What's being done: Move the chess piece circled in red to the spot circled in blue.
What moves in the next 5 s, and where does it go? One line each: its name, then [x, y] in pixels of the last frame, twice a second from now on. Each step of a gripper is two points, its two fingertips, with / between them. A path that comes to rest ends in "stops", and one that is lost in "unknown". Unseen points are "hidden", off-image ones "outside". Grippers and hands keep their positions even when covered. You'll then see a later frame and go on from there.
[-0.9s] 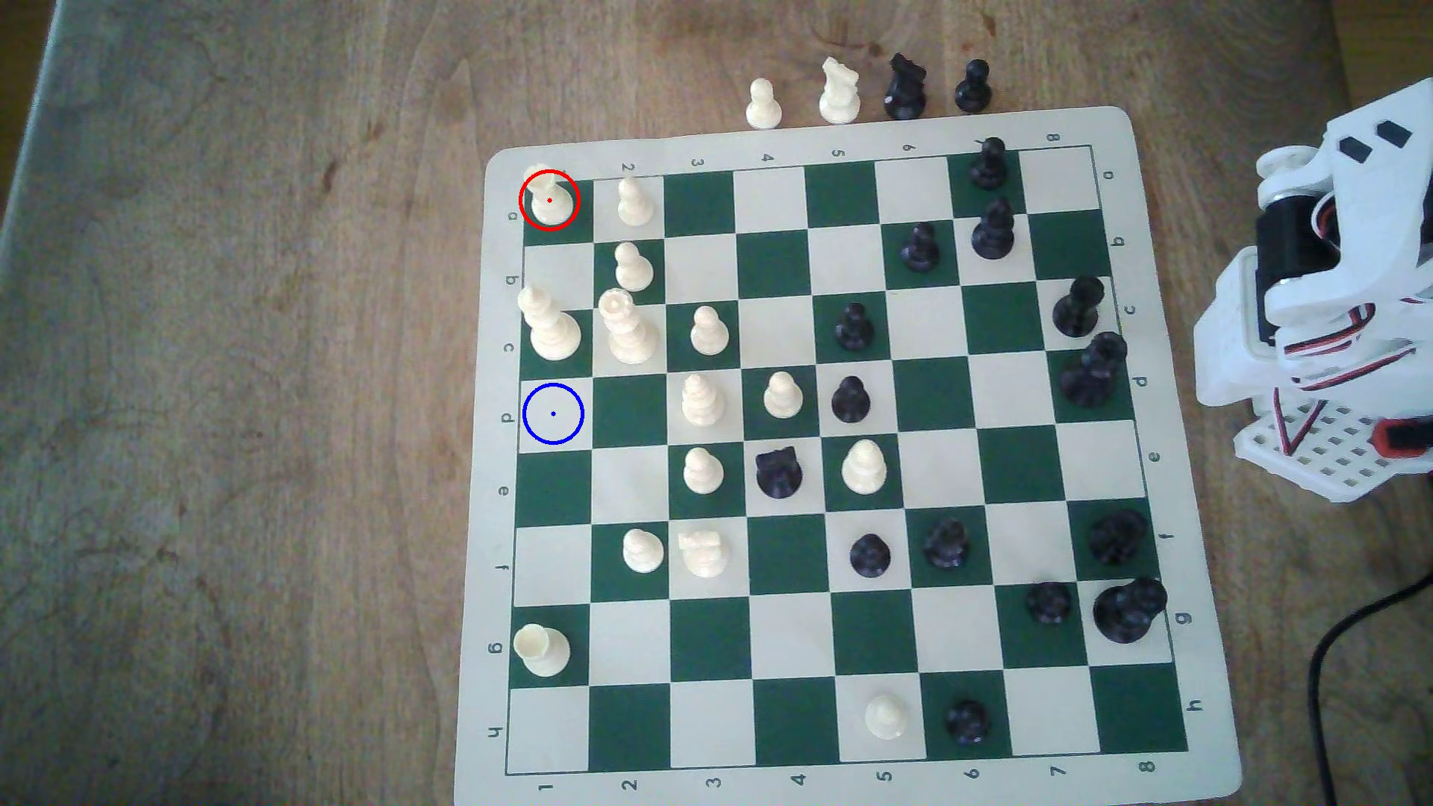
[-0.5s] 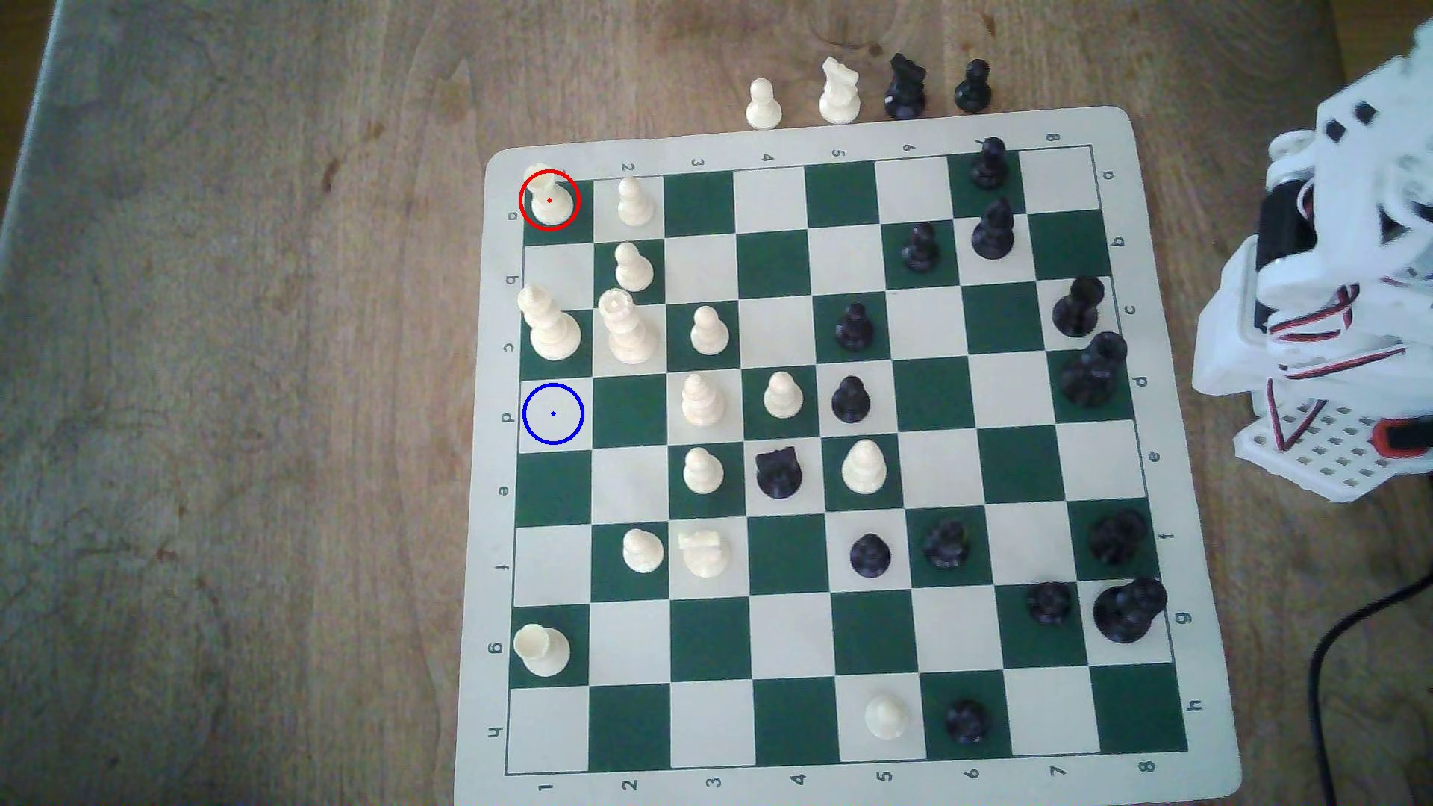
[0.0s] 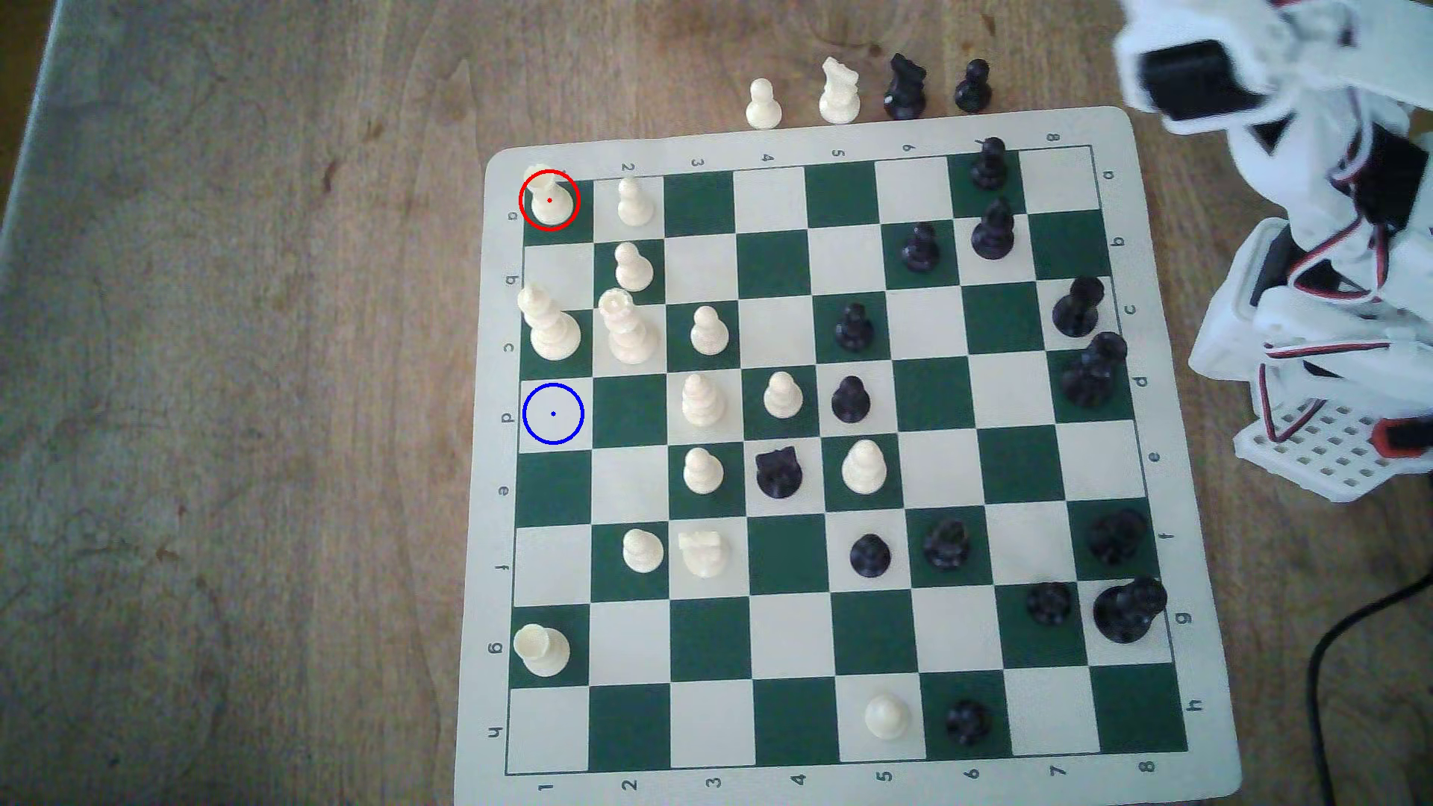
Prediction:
gripper: outside [777, 43]/[777, 43] [632, 97]/[632, 97] [579, 107]/[580, 106] [539, 135]/[551, 114] [523, 151]/[536, 128] [515, 168]/[531, 140] [526, 181]/[541, 153] [523, 188]/[535, 165] [522, 191]/[530, 177] [509, 161]/[517, 145]

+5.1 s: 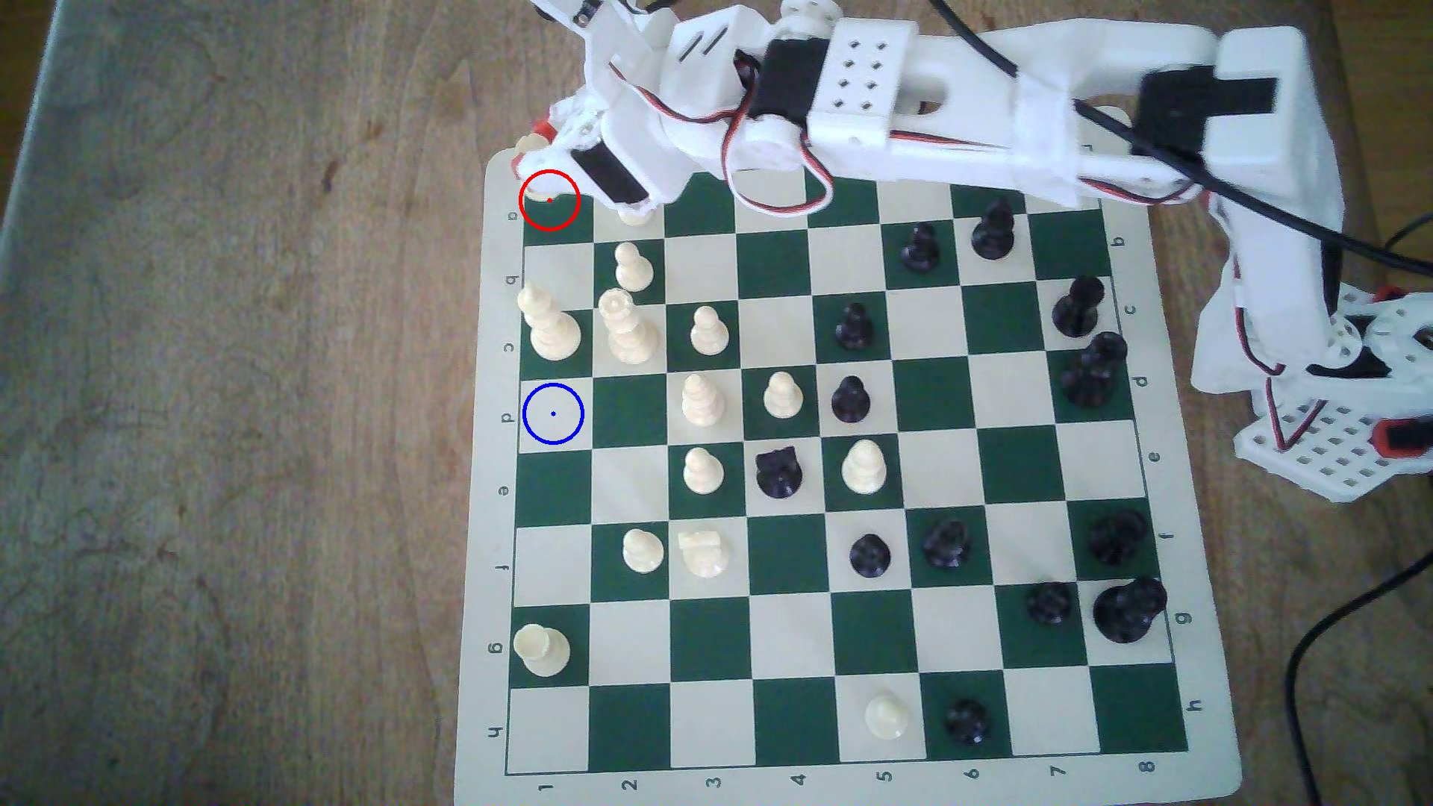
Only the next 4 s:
white rook chess piece: [535, 163] [537, 247] [540, 331] [543, 400] stops
gripper: [514, 166]/[521, 150] [514, 263]/[519, 243] [527, 372]/[529, 352] [531, 418]/[532, 399] [540, 426]/[541, 407] [538, 428]/[539, 409] [524, 410]/[525, 392] [529, 415]/[530, 397] [535, 416]/[537, 381]

